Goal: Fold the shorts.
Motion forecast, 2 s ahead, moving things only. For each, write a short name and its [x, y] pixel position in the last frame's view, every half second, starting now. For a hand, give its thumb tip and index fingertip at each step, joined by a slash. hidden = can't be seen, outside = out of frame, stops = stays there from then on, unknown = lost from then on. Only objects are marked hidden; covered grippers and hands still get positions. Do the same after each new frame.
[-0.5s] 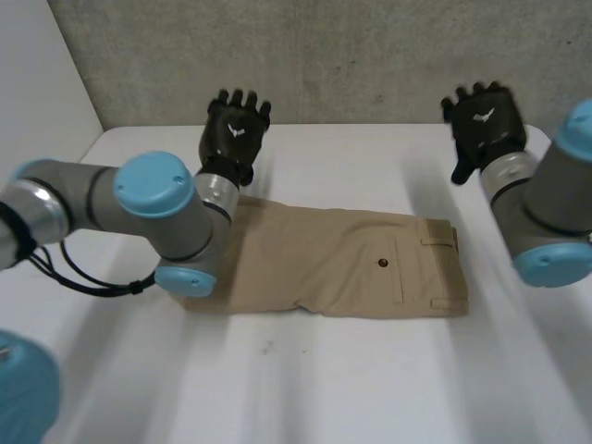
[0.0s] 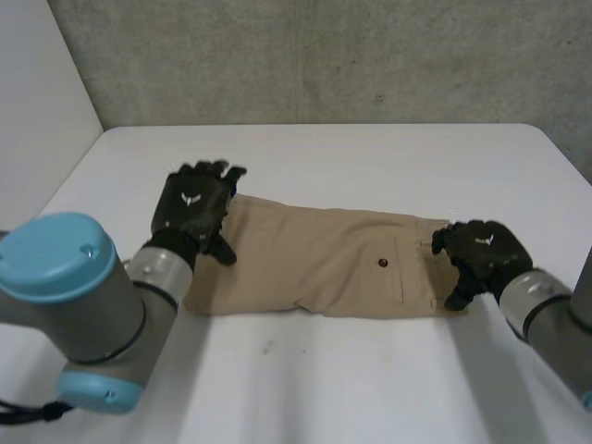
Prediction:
tan shorts: [319, 261] [354, 272] [350, 278] [337, 284] [324, 290]
left black robot hand: [232, 262]/[243, 170] [231, 276]/[244, 185] [244, 283]/[255, 195] [260, 287]/[268, 204] [276, 291]/[281, 213]
right black robot hand: [449, 306]/[436, 250] [503, 292]/[496, 253] [473, 284]/[463, 241] [422, 279]/[407, 226] [370, 273]/[351, 210]

